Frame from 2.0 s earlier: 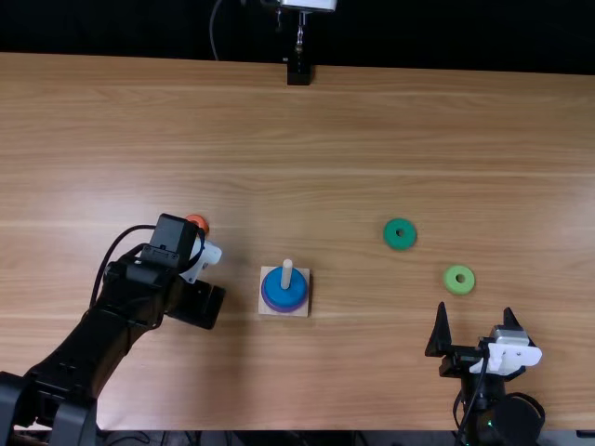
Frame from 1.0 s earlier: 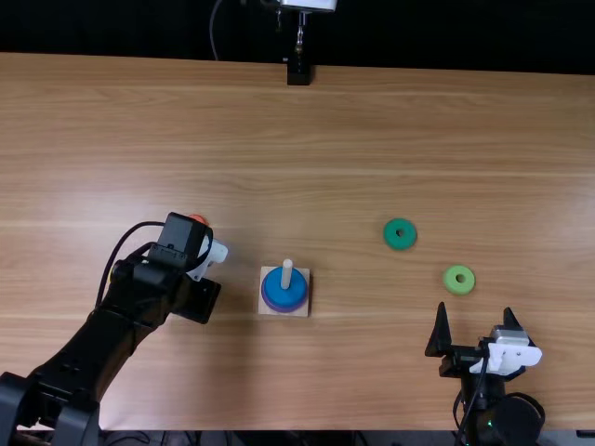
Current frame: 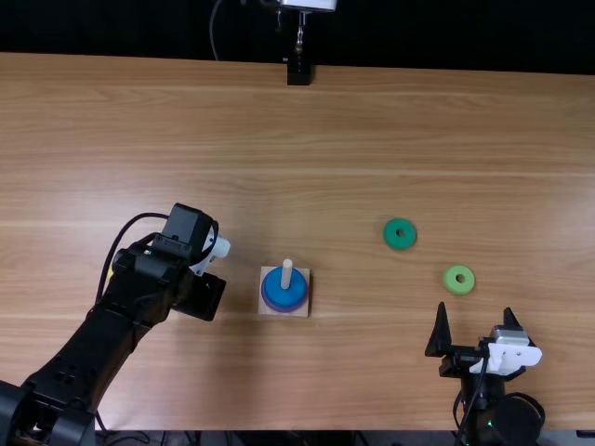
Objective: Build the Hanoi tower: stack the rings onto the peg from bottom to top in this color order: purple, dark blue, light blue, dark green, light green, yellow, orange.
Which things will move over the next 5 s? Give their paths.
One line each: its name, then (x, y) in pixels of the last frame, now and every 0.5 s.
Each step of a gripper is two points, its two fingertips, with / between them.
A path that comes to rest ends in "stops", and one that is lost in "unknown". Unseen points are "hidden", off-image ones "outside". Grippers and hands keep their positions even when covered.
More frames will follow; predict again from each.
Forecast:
robot's left gripper: (171, 287)/(211, 300) (167, 287)/(215, 303) (170, 276)/(222, 293) (173, 269)/(224, 285) (166, 279)/(217, 294) (165, 282)/(216, 297) (165, 285)/(216, 300) (172, 286)/(208, 297) (173, 260)/(211, 271) (181, 251)/(223, 263) (218, 247)/(262, 262)

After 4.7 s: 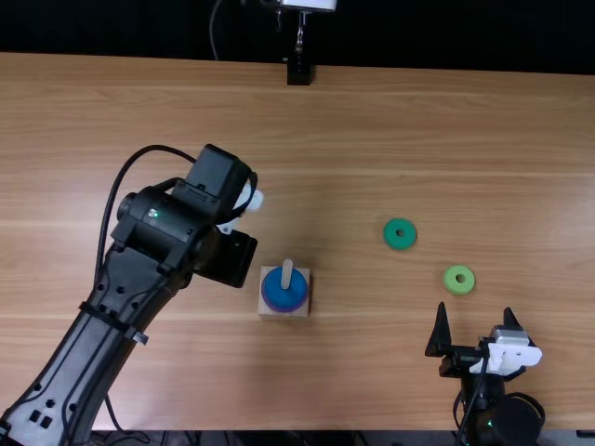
light blue ring: hidden hidden hidden hidden (287, 267) (286, 276) (285, 283) stops
robot's left gripper: (198, 248)/(241, 262) (233, 246)/(276, 261) (253, 249)/(296, 264) (261, 253)/(303, 268) (265, 256)/(307, 271) (263, 255)/(311, 273) (231, 234)/(289, 247) (132, 180)/(202, 174) (77, 244)/(143, 233) (98, 316)/(155, 307) (102, 315)/(162, 316)

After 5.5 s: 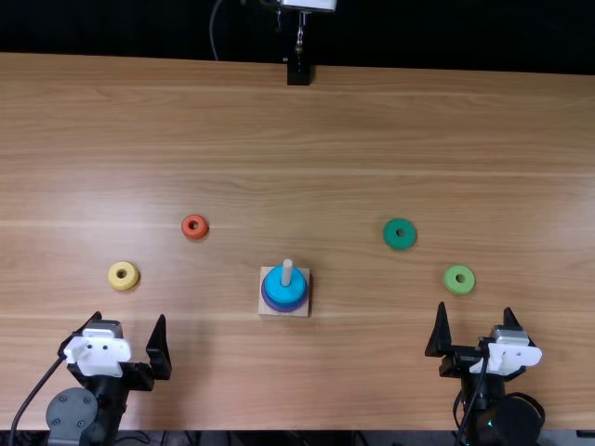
robot's right gripper: (443, 302)/(506, 306) (443, 302)/(505, 306) (443, 302)/(506, 306) (443, 302)/(506, 306) (443, 302)/(506, 306) (469, 295)/(540, 300) (451, 249)/(524, 245) (399, 221)/(460, 208) (387, 211)/(443, 198) (375, 223)/(426, 212) (370, 228)/(419, 218)

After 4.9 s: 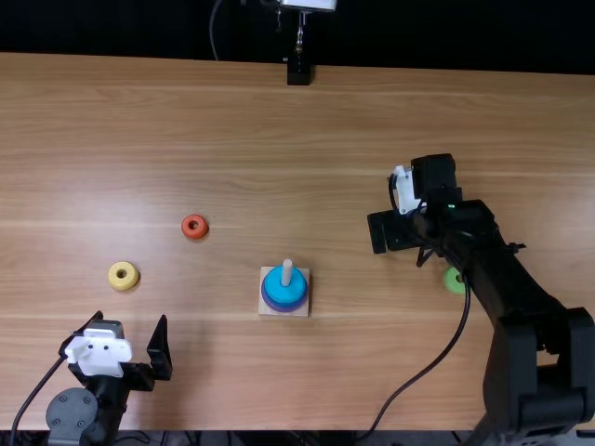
dark green ring: hidden (400, 234) hidden hidden hidden hidden hidden (321, 251) (306, 251) (298, 252) (294, 255)
robot's right gripper: (371, 230)/(420, 219) (370, 227)/(418, 216) (369, 236)/(417, 226) (378, 234)/(408, 227) (382, 236)/(413, 230) (369, 244)/(402, 231) (323, 277)/(355, 253) (303, 265)/(335, 239) (285, 266)/(317, 239) (280, 266)/(312, 241) (273, 271)/(305, 245)

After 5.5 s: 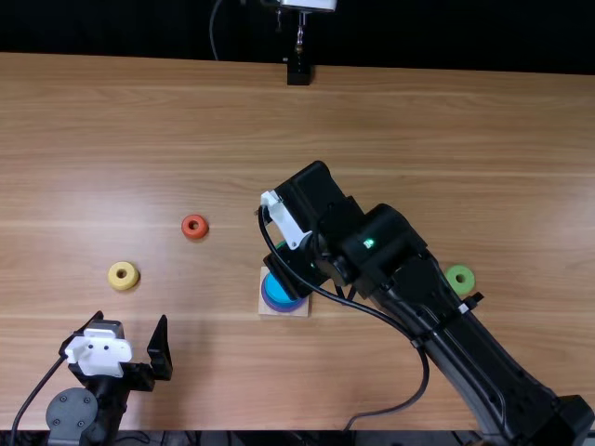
dark green ring: (291, 257) hidden hidden hidden (285, 281) stops
robot's right gripper: (271, 272)/(302, 247) (267, 276)/(297, 250) (264, 278)/(300, 248) (257, 274)/(303, 240) (302, 199)/(359, 178) (409, 203)/(469, 193) (428, 267)/(484, 267) (439, 270)/(495, 273) (442, 264)/(496, 269) (435, 272)/(487, 278) (436, 263)/(487, 268)

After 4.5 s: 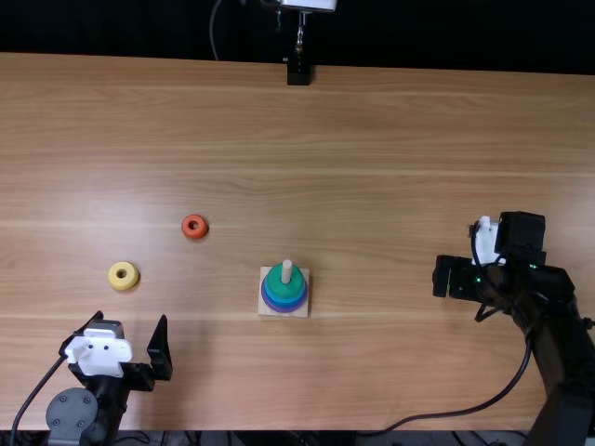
robot's right gripper: (435, 273)/(487, 278) (435, 263)/(487, 268) (435, 257)/(486, 262) (434, 258)/(485, 264) (434, 259)/(485, 265) (433, 267)/(483, 273) (433, 268)/(483, 273) (434, 268)/(482, 273) (435, 268)/(480, 273) (443, 274)/(470, 277) (438, 269)/(468, 271)

